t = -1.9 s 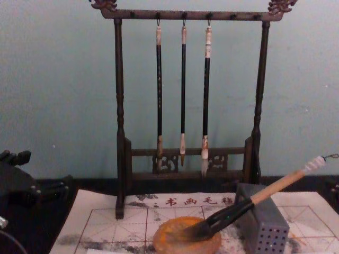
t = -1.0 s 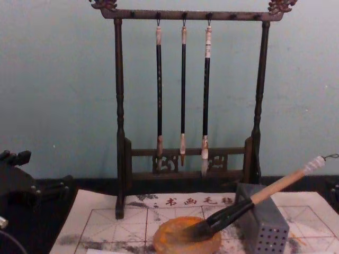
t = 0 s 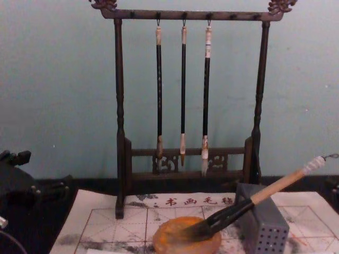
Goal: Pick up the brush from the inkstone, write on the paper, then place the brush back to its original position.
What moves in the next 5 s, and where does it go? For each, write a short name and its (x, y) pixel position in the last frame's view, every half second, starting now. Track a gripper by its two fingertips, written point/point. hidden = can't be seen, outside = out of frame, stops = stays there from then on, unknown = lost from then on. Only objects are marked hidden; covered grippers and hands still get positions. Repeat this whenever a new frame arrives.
right gripper: (328, 186)/(331, 199) (318, 178)/(321, 191) (305, 161)/(311, 184) (296, 154)/(302, 183) (286, 155)/(293, 185) (283, 154)/(290, 185) (283, 155)/(289, 185) (284, 159)/(290, 184) (286, 162)/(290, 182) (289, 165)/(292, 180) (291, 163)/(295, 175)

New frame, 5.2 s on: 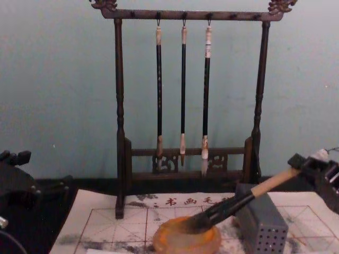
large calligraphy brush with wooden handle: (245, 198) (257, 189) (282, 186) (313, 206) (332, 237) (337, 251) hidden hidden hidden hidden (329, 222)
right gripper: (292, 160)/(296, 173) (311, 144)/(314, 158) outside outside outside outside outside outside outside outside outside

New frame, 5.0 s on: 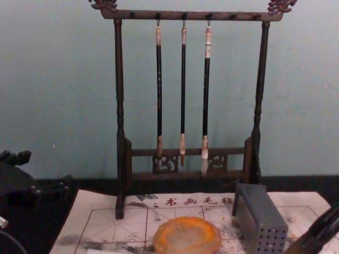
large calligraphy brush with wooden handle: (329, 222) (320, 206) (285, 174) (257, 172) (243, 184) (242, 191) (241, 198) (240, 202) stops
right gripper: outside outside outside (310, 127)/(312, 142) (289, 143)/(293, 156) (287, 152)/(290, 165) (285, 160)/(288, 173) (282, 164)/(286, 179) (279, 160)/(285, 181) (277, 156)/(283, 183) (277, 151)/(284, 182)

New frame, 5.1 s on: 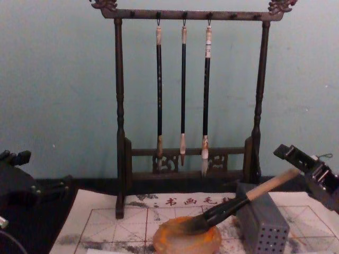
right gripper: (277, 150)/(284, 182) (292, 160)/(297, 186) (319, 190)/(323, 201) (322, 202)/(325, 215) stops

